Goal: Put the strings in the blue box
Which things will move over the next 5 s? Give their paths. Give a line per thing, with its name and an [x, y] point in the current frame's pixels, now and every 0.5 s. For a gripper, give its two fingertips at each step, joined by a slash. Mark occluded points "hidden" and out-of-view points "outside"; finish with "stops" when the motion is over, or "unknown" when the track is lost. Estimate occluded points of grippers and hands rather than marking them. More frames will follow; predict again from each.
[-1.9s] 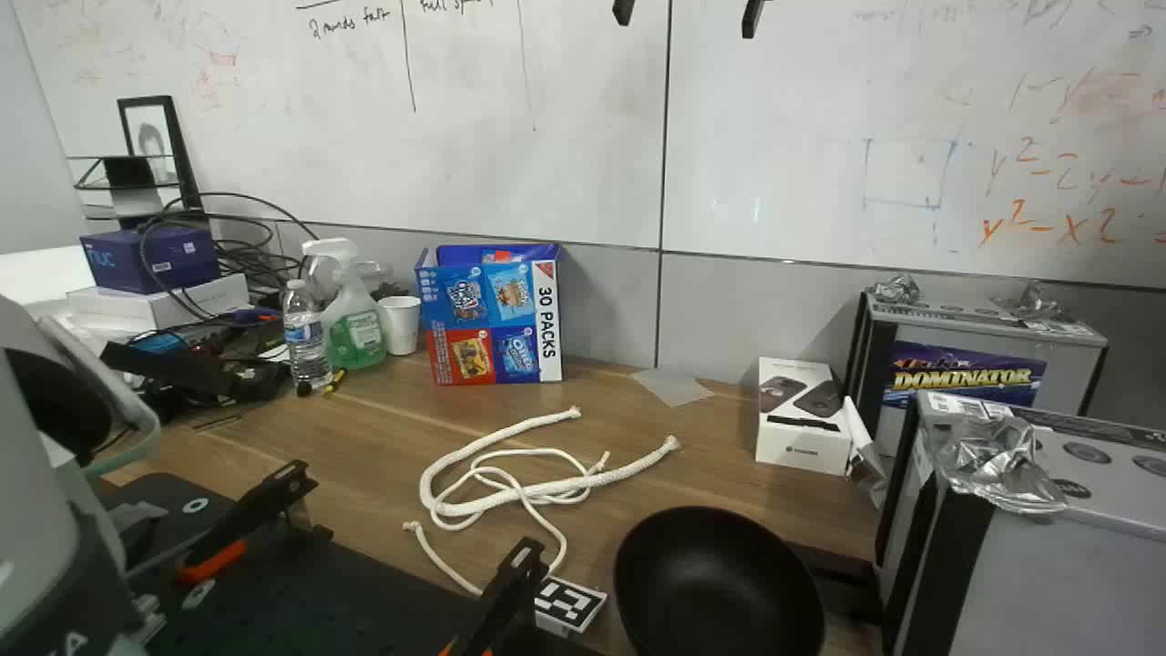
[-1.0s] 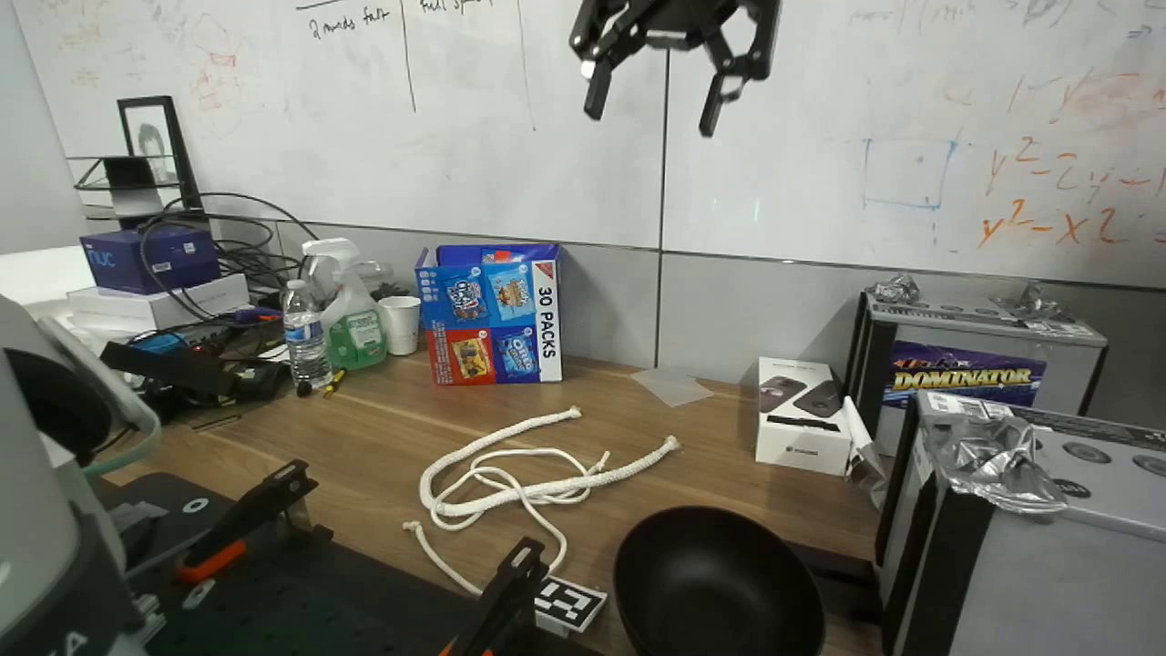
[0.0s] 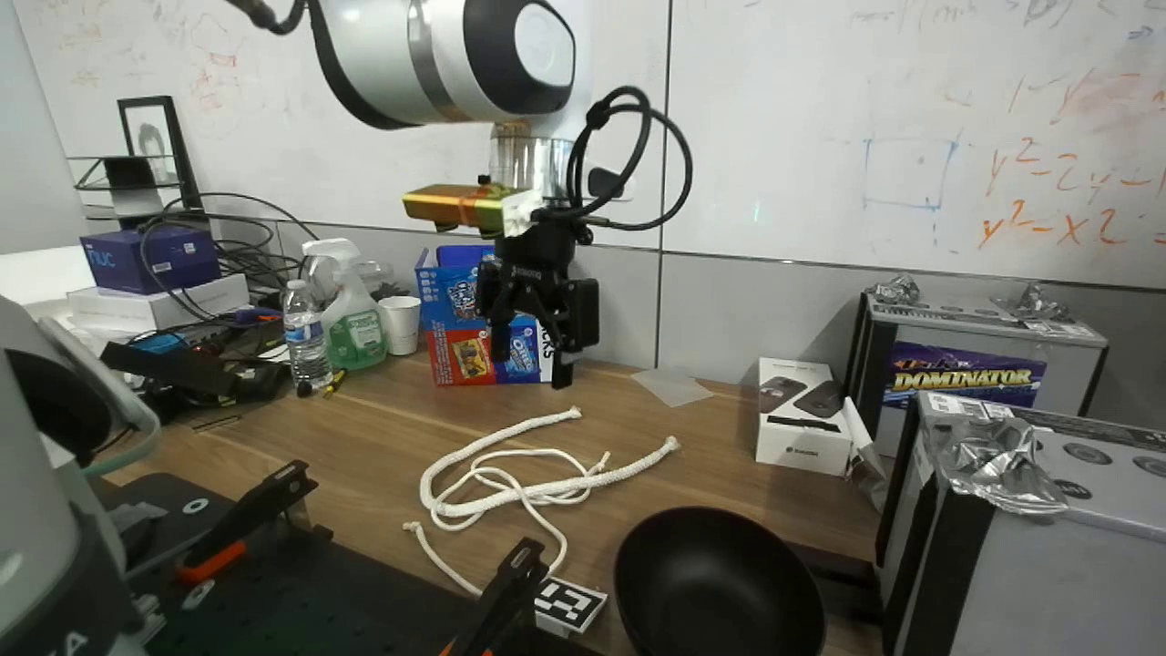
gripper: [562, 377]/[504, 356] [535, 445]/[499, 414] [506, 485]/[484, 447] [501, 481]/[485, 441] [516, 496]/[507, 455] [519, 506]/[512, 463] [523, 513]/[516, 470] [522, 520]/[515, 476] [524, 519]/[518, 482] [528, 506]/[526, 495] [538, 495]/[537, 492]

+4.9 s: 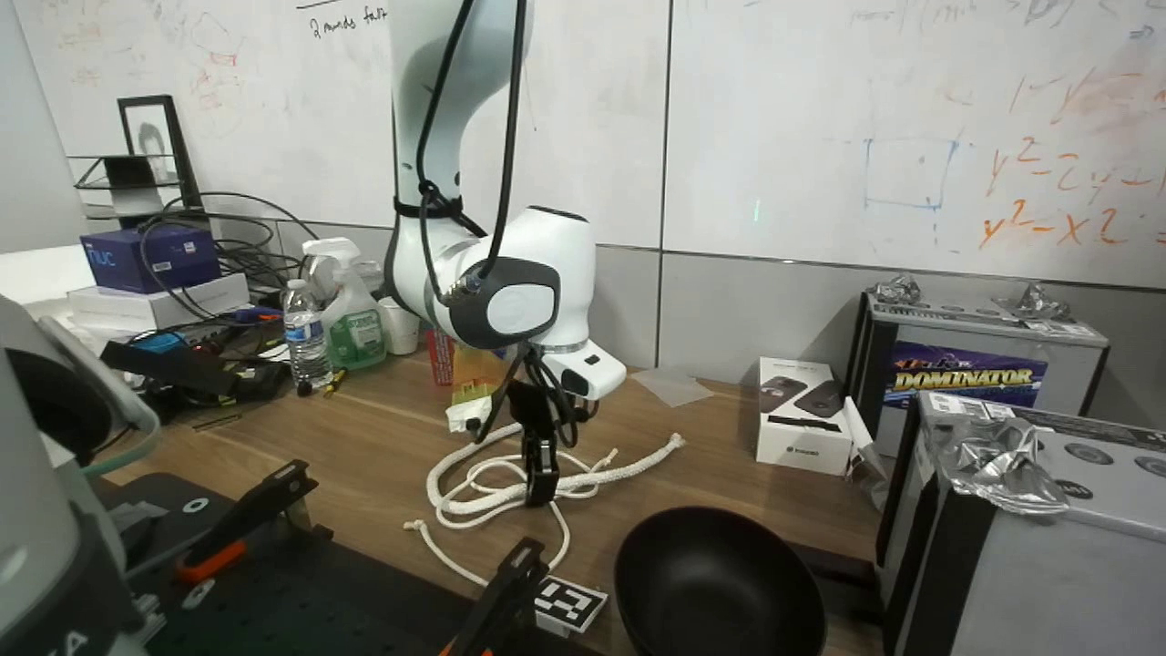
thick white rope: [536, 461] [560, 434] [552, 371] [543, 305] [533, 261] [499, 248] [467, 242] [452, 253] [459, 267] [472, 280] [474, 294]
thin white rope: [514, 510] [534, 474] [546, 387] [555, 296] [536, 223] [500, 205] [466, 196] [448, 213] [460, 239] [495, 257] [513, 277]
gripper: [533, 502]/[533, 499] [567, 451]/[565, 448] [566, 366]/[565, 364] [559, 247]/[557, 245] [536, 178]/[534, 176] [495, 142]/[494, 141] [453, 155]/[452, 154] [437, 169]/[435, 167] [449, 200]/[448, 199] [481, 220]/[480, 219] [491, 234]/[489, 233]

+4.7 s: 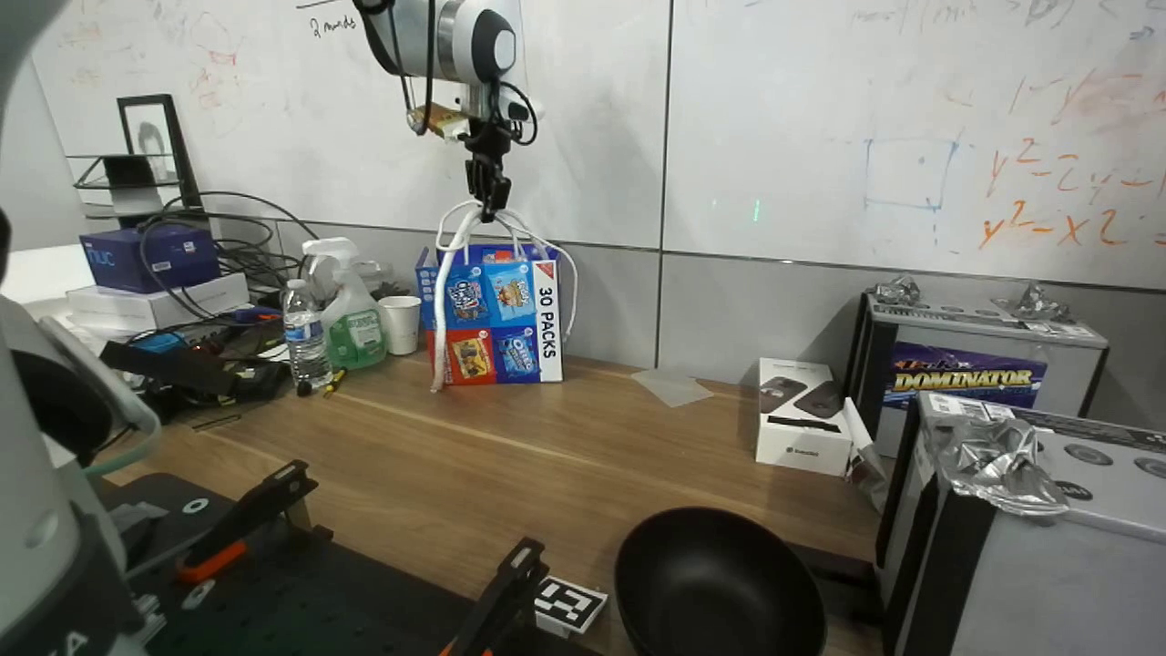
thick white rope: [477, 284] [472, 299] [467, 315] stops
thin white rope: [508, 262] [515, 284] [522, 305] stops
gripper: [488, 224]/[487, 223] [491, 238]/[490, 237] [501, 246]/[488, 237] [505, 240]/[478, 231] [479, 194]/[440, 185] [463, 207]/[415, 197] [436, 283]/[383, 271] [431, 309]/[379, 295] [454, 332]/[404, 320] [475, 336]/[426, 325] [473, 343]/[436, 335]

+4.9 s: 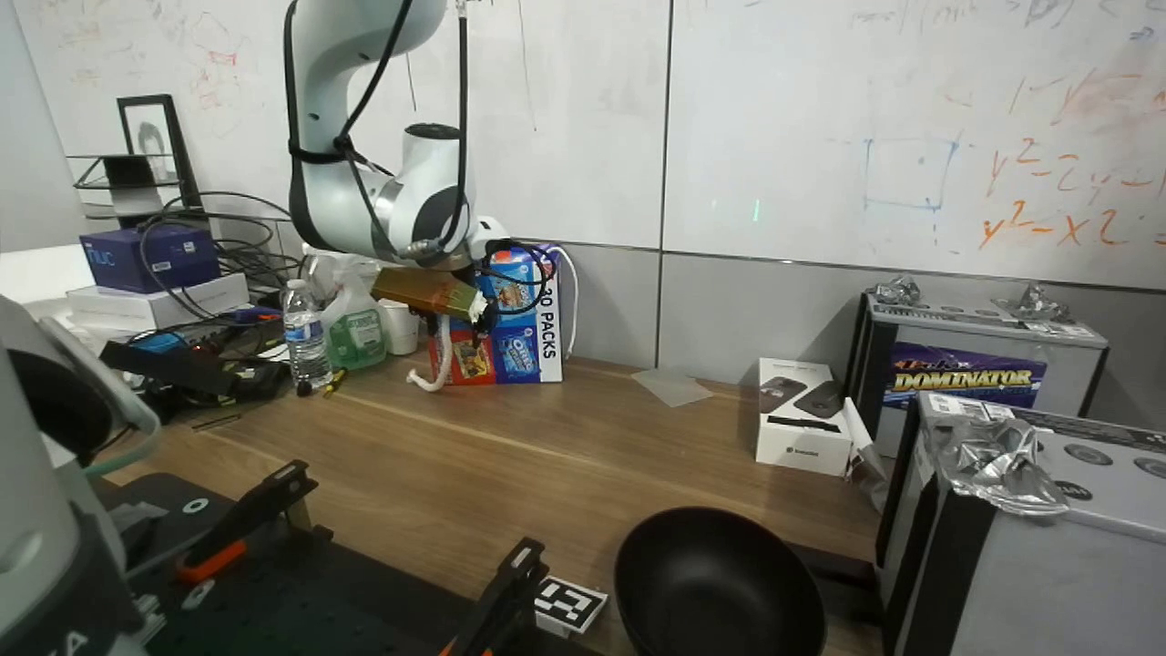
thick white rope: [465, 321] [464, 311] [463, 301] [469, 276] [480, 241] [496, 226] [499, 226] [513, 227] [501, 246] [495, 267] [501, 281]
gripper: [475, 342]/[434, 333] [458, 350]/[447, 347] [455, 319]/[452, 318] [460, 237]/[457, 236] [478, 185]/[475, 184] [495, 174]/[492, 173] [498, 175]/[496, 174] [505, 172]/[504, 171] [489, 196]/[487, 195] [477, 224]/[475, 223] [494, 247]/[485, 242]

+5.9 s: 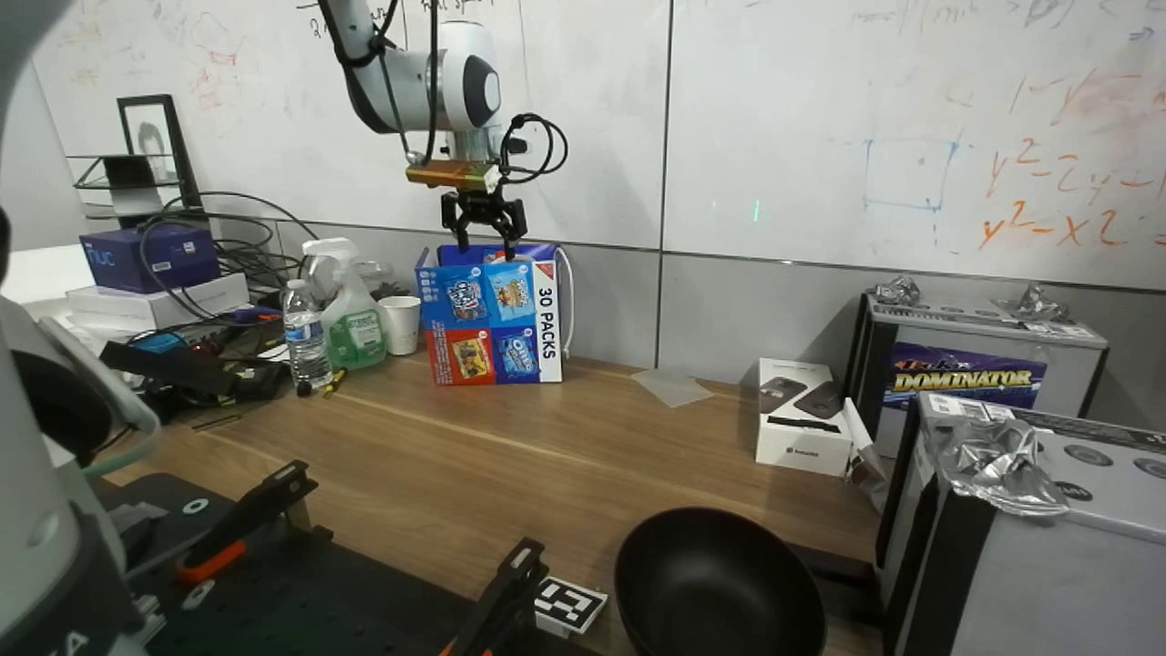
thin white rope: [525, 313] [525, 317] [525, 319] [528, 323] [532, 326] [529, 336] [521, 350] [518, 355] stops
blue snack box: [490, 315] [490, 315] [488, 313] [491, 316] [493, 318] [493, 327] [491, 341] [484, 348] [475, 352] [466, 356] [465, 357]
gripper: [509, 258]/[467, 252] [504, 279]/[459, 278] [500, 295]/[453, 296] [511, 300]/[465, 306] [539, 318]/[496, 323] [534, 335]/[492, 343] [513, 337]/[468, 353] [498, 326]/[446, 348] [522, 301]/[470, 320] [564, 254]/[510, 266] [561, 250]/[503, 250]

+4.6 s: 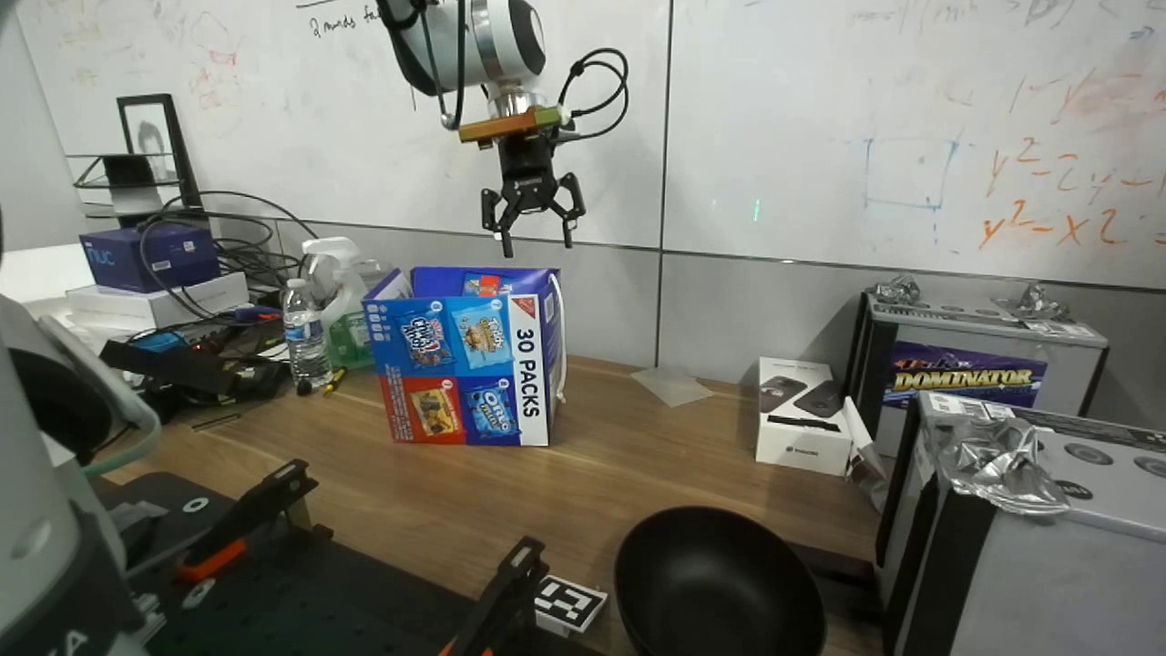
gripper: [568, 247]/[513, 258] [556, 255]/[498, 253] [557, 274]/[500, 268] [560, 285]/[504, 281] [560, 280]/[503, 277] [561, 267]/[504, 264] [562, 276]/[505, 273] [561, 286]/[503, 282] [561, 289]/[507, 286] [545, 295]/[526, 294] [535, 294]/[532, 294]

